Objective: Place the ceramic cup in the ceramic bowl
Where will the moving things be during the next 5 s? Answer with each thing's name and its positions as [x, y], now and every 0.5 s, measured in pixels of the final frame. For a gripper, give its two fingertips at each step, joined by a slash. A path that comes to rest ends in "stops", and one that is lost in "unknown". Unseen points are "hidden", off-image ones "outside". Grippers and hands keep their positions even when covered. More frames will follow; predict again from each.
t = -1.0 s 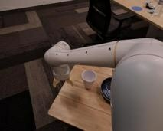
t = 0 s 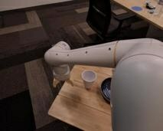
robot's right gripper: [57, 85]/[73, 84] [57, 85]/[73, 84] [57, 85]/[73, 84] [57, 85]/[73, 84] [57, 85]/[73, 84] [59, 83]/[75, 82] [69, 78]/[85, 77] [75, 76]/[91, 75] [81, 76]/[96, 75] [83, 76]/[98, 75] [83, 76]/[98, 76]

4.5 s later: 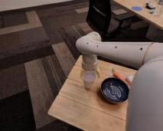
white ceramic cup: [89, 79] [89, 80] [89, 80] [89, 80] [88, 80] [88, 81] [92, 79] [96, 76] [109, 80] [117, 81] [117, 82]
robot's right gripper: [83, 76]/[98, 75] [83, 76]/[98, 76] [82, 75]/[97, 74] [81, 76]/[96, 74] [82, 77]/[97, 76] [81, 78]/[96, 77] [87, 77]/[90, 77] [95, 72]/[96, 72] [111, 77]/[113, 77] [117, 77]/[118, 77] [116, 78]/[117, 78]

